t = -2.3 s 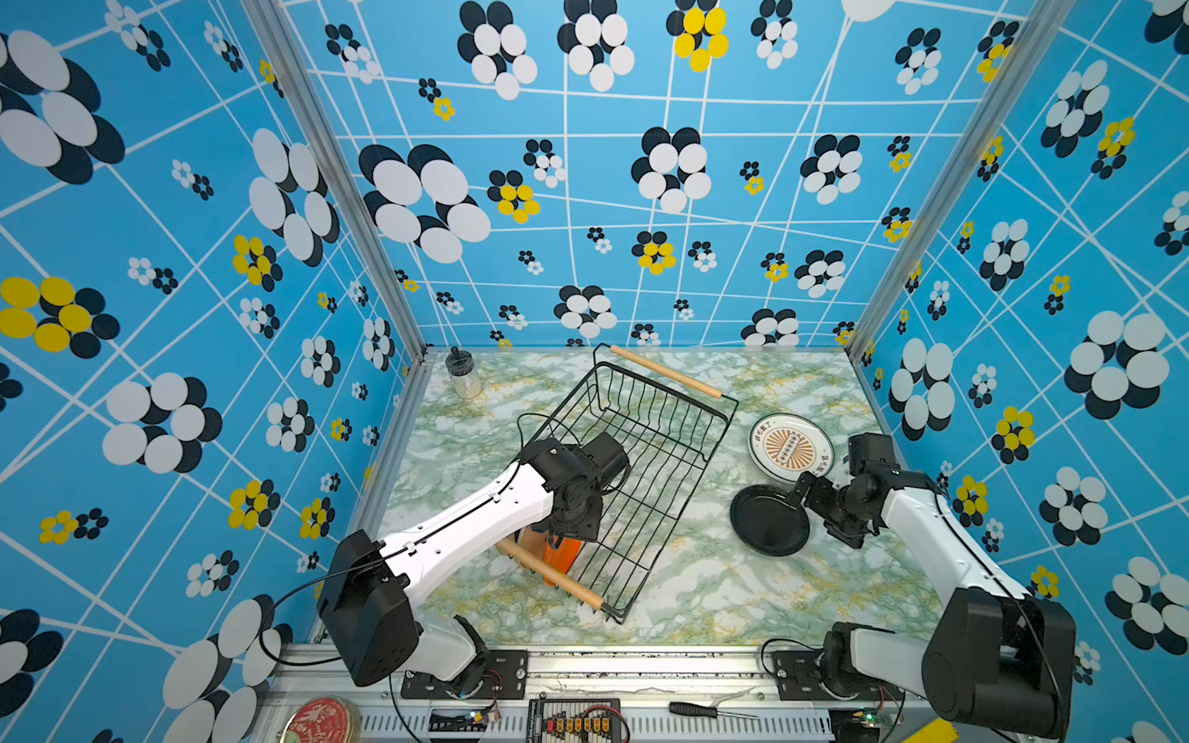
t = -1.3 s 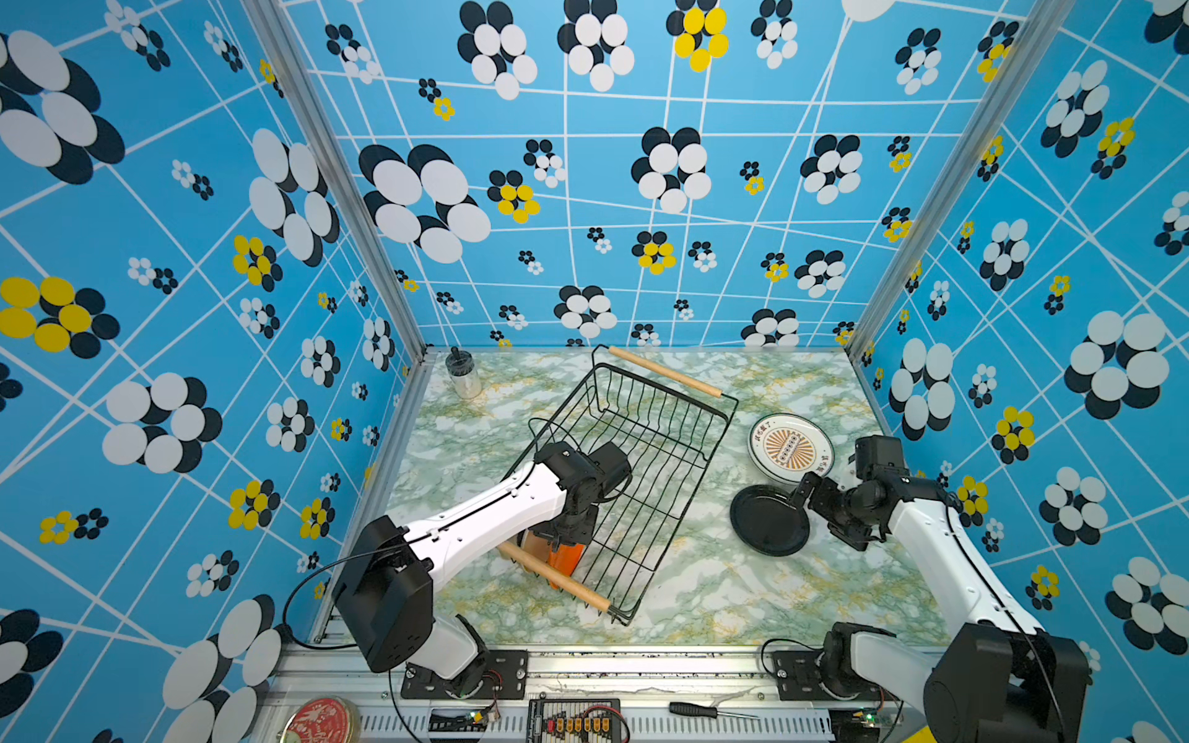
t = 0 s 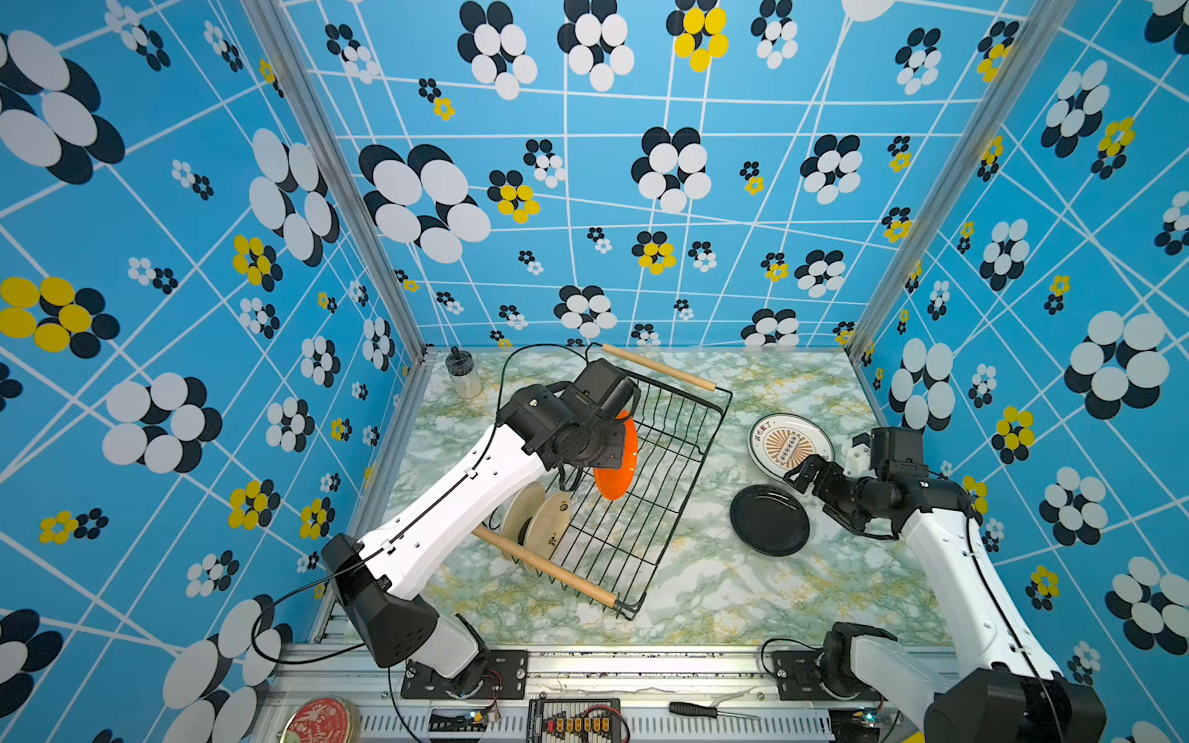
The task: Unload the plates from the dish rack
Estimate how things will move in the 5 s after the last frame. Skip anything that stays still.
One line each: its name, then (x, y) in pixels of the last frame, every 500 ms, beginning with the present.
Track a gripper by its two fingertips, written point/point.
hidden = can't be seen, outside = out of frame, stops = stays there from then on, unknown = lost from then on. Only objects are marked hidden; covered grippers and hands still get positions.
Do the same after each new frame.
orange plate: (615, 457) (670, 433) (723, 411) (734, 414) (737, 407) (756, 407) (794, 444) (805, 484) (798, 501) (789, 508) (784, 511)
robot's left gripper: (599, 449)/(605, 449) (657, 423)/(661, 422) (703, 414)/(707, 412) (717, 417)/(720, 415) (709, 423)/(733, 411) (636, 426)/(683, 417) (574, 440)/(624, 437) (529, 457)/(583, 457) (518, 464)/(572, 466) (523, 468)/(578, 470) (527, 473)/(581, 475)
robot's right gripper: (787, 477)/(824, 505) (761, 437)/(777, 464) (746, 419)/(750, 436) (743, 412)/(744, 418) (743, 411)/(743, 413) (766, 399)/(767, 401) (819, 437)/(822, 439) (823, 487)/(826, 489) (814, 498)/(817, 500) (807, 503)/(810, 505) (803, 506)/(808, 510)

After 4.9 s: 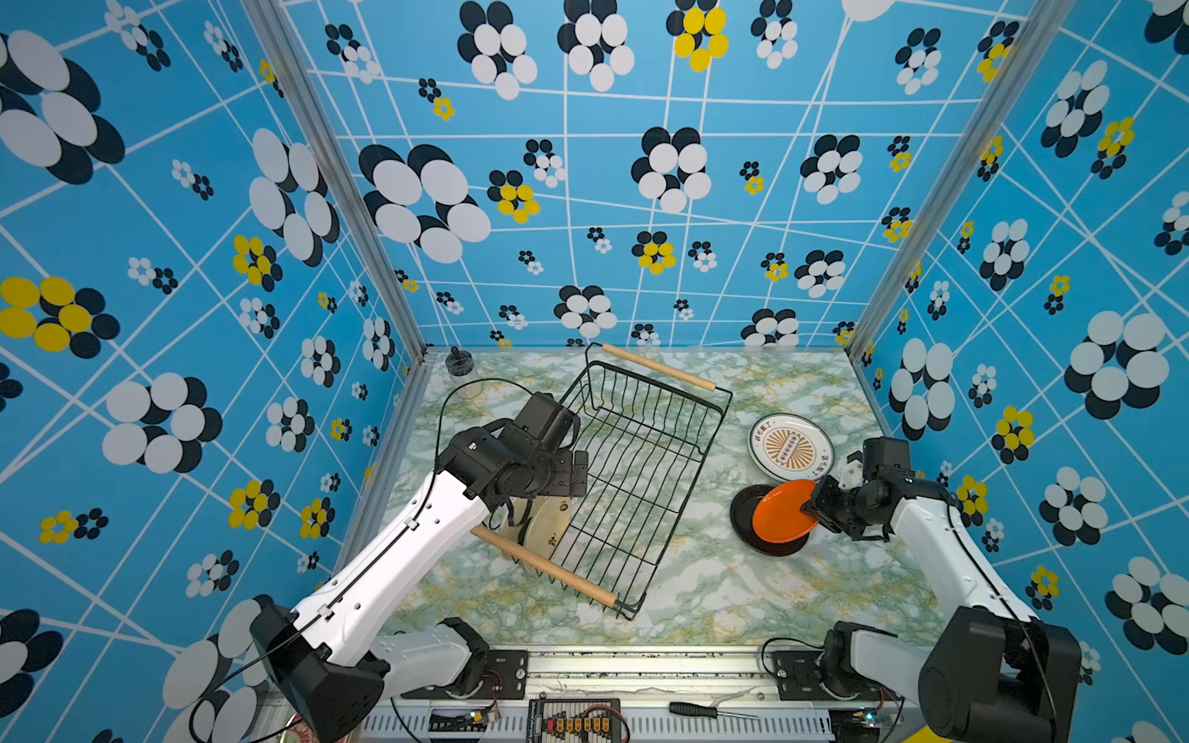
robot's left gripper: (526, 472)/(580, 474) (527, 473)/(581, 476) (527, 472)/(581, 476) (527, 473)/(581, 478) (524, 488)/(574, 495) (523, 510)/(565, 519) (528, 519)/(560, 526) (532, 521)/(554, 526) (534, 525)/(547, 528) (536, 524)/(542, 525) (541, 511)/(547, 513)
robot's right gripper: (804, 506)/(807, 509) (799, 509)/(809, 517) (794, 512)/(813, 529) (791, 514)/(815, 534) (786, 515)/(813, 536) (790, 509)/(821, 532) (792, 505)/(825, 528) stops

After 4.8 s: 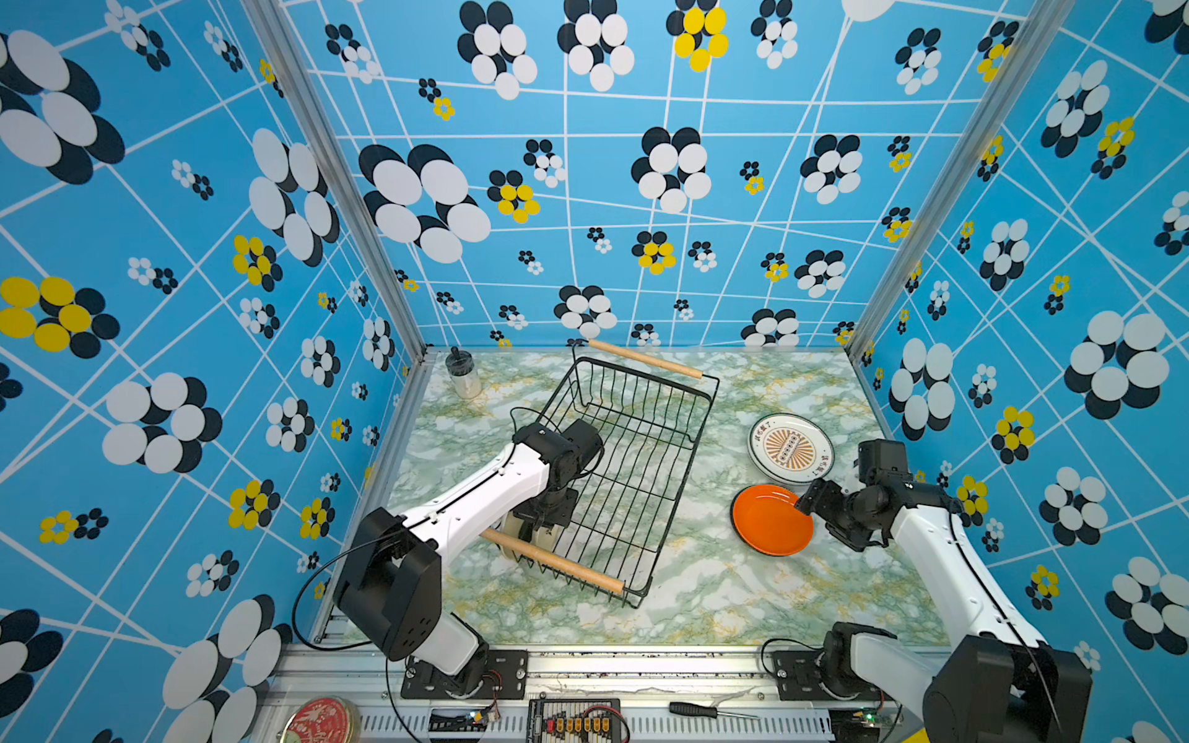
cream plate with small motifs: (550, 522) (569, 506) (629, 451) (682, 422) (699, 413) (706, 409) (710, 404) (713, 397) (722, 390) (745, 388) (793, 424)
robot's left gripper: (537, 520)/(543, 521) (558, 498)/(564, 500) (614, 453)/(620, 453) (670, 423)/(675, 422) (687, 418)/(693, 416) (697, 416)/(702, 413) (704, 411)/(708, 408) (702, 415)/(722, 404) (682, 422)/(714, 412) (654, 425)/(689, 419) (585, 431)/(627, 429)
robot's right gripper: (799, 503)/(831, 527) (800, 493)/(832, 517) (784, 456)/(806, 479) (766, 423)/(770, 443) (742, 416)/(744, 432) (722, 411)/(723, 421) (723, 404)/(723, 408) (724, 401)/(724, 403) (736, 386)/(737, 388) (762, 384)/(763, 385) (806, 406)/(809, 407)

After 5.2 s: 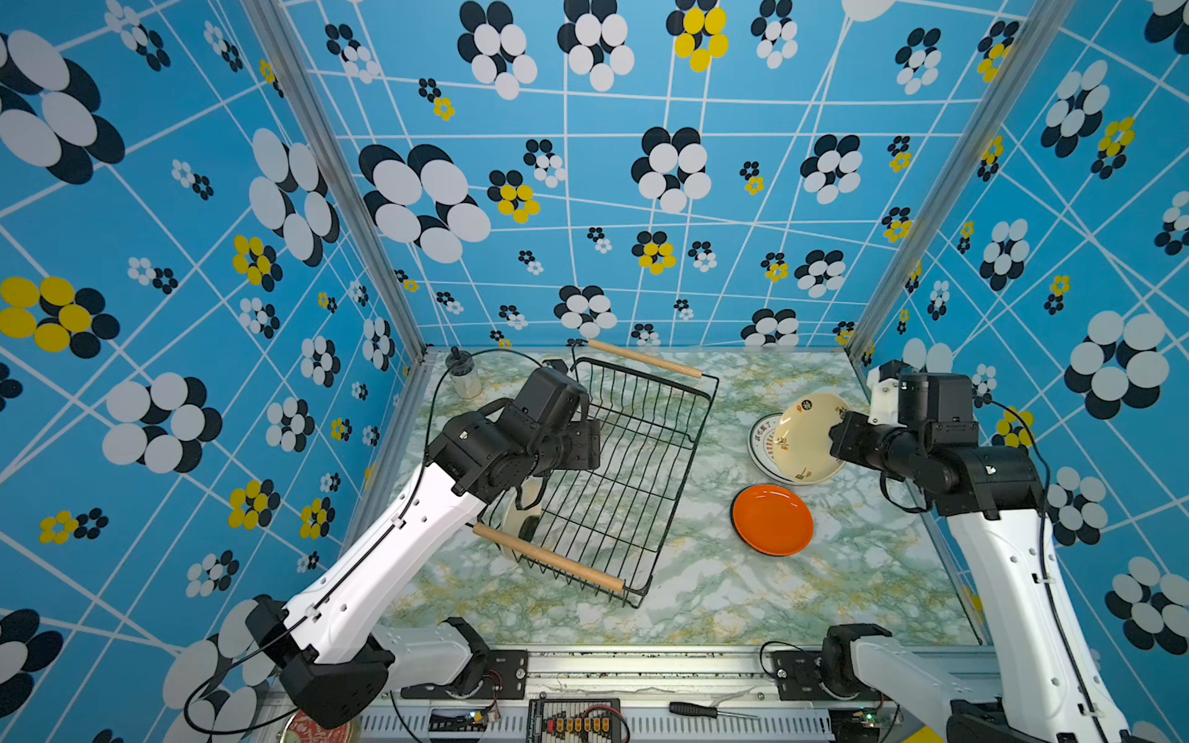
cream plate with small motifs: (812, 438) (810, 491) (796, 512) (787, 515) (782, 515) (779, 516) stops
robot's left gripper: (556, 440)/(599, 441) (536, 457)/(579, 460) (530, 471)/(572, 474) (525, 477)/(567, 481) (524, 479)/(566, 483) (524, 482)/(565, 486) (525, 481)/(566, 484) (525, 481)/(566, 484) (521, 482)/(562, 485) (519, 484)/(560, 486) (510, 486)/(552, 486)
robot's right gripper: (832, 430)/(836, 431) (835, 487)/(839, 489) (816, 503)/(819, 504) (808, 504)/(811, 506) (801, 503)/(804, 505) (797, 507)/(800, 508) (793, 509)/(803, 514) (788, 508)/(809, 520) (788, 510)/(814, 525) (785, 515)/(813, 531) (779, 516)/(813, 534)

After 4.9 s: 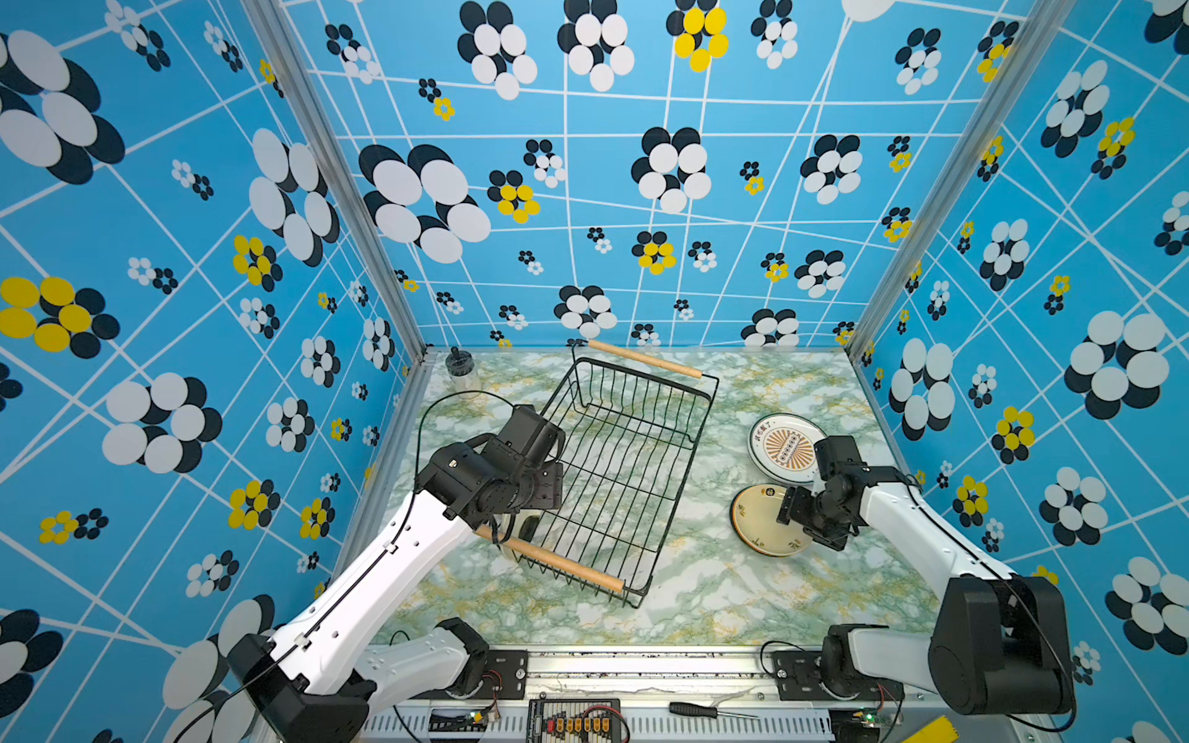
cream plate with dark patch: (524, 515) (524, 515) (524, 515) (524, 515) (525, 513) (529, 508) (533, 502) (554, 475) (602, 438) (665, 405) (699, 412)
black wire dish rack: (606, 474) (606, 474) (606, 474) (606, 474) (603, 469) (596, 461) stops
robot's left gripper: (514, 484)/(555, 485) (504, 493)/(545, 494) (502, 500)/(541, 502) (501, 509)/(531, 510) (510, 511)/(524, 512) (513, 512)/(520, 512) (514, 505)/(520, 506) (540, 463)/(546, 464) (590, 428)/(596, 427) (652, 408)/(657, 406) (687, 418)/(691, 415)
robot's right gripper: (780, 517)/(813, 534) (774, 502)/(819, 524) (777, 502)/(823, 523) (783, 498)/(829, 520) (786, 495)/(832, 518) (785, 495)/(830, 518) (783, 495)/(828, 518) (789, 482)/(836, 503) (765, 452)/(799, 472) (751, 425)/(763, 448) (732, 415)/(737, 433)

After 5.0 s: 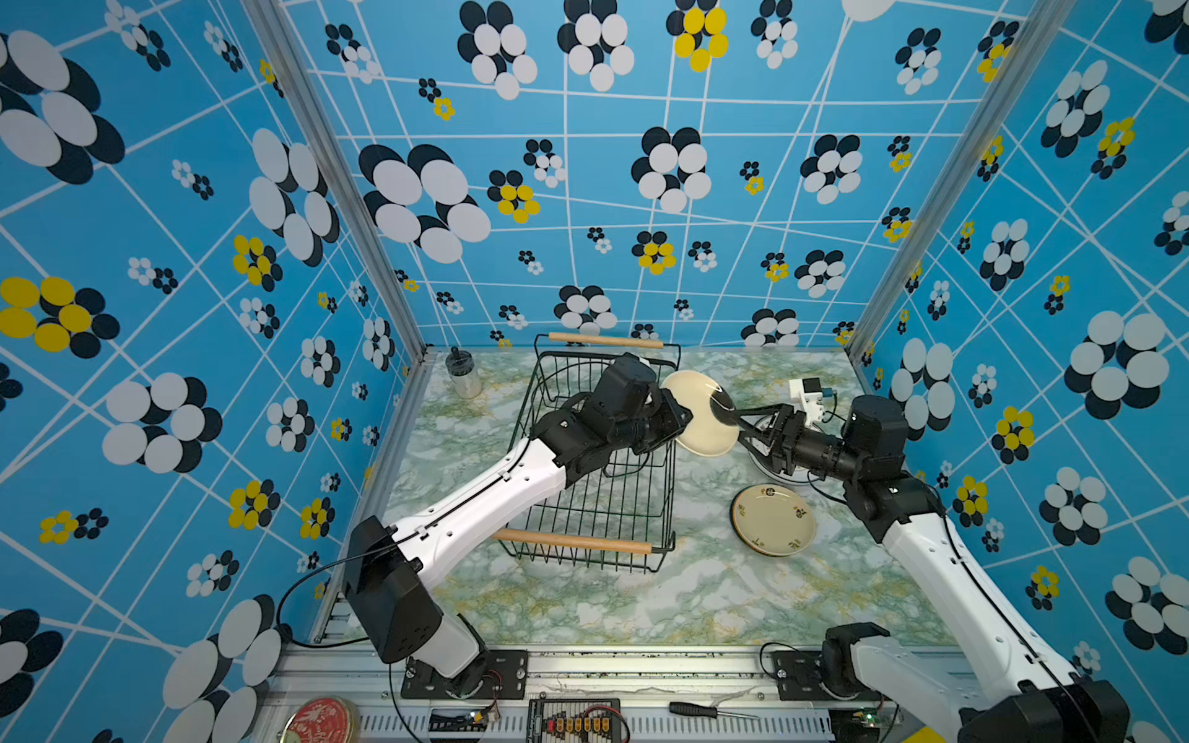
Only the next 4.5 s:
cream plate with dark patch: (699, 412) (717, 409) (729, 399) (729, 406) (748, 404) (775, 418) (794, 463) (793, 496) (787, 505) (782, 508)
robot's left gripper: (687, 418)/(691, 415) (708, 414)/(712, 411) (720, 405)/(724, 401) (716, 422)/(737, 410) (709, 419)/(739, 409) (650, 406)/(688, 403) (505, 425)/(550, 417) (467, 452)/(515, 437) (451, 464)/(498, 444) (454, 465)/(501, 446)
robot's right gripper: (732, 415)/(737, 433) (730, 414)/(732, 424) (736, 408)/(736, 411) (734, 416)/(735, 418) (751, 412)/(752, 414) (784, 418)/(786, 420) (811, 467)/(814, 469) (807, 502)/(810, 503) (799, 505)/(803, 507) (795, 508)/(798, 510)

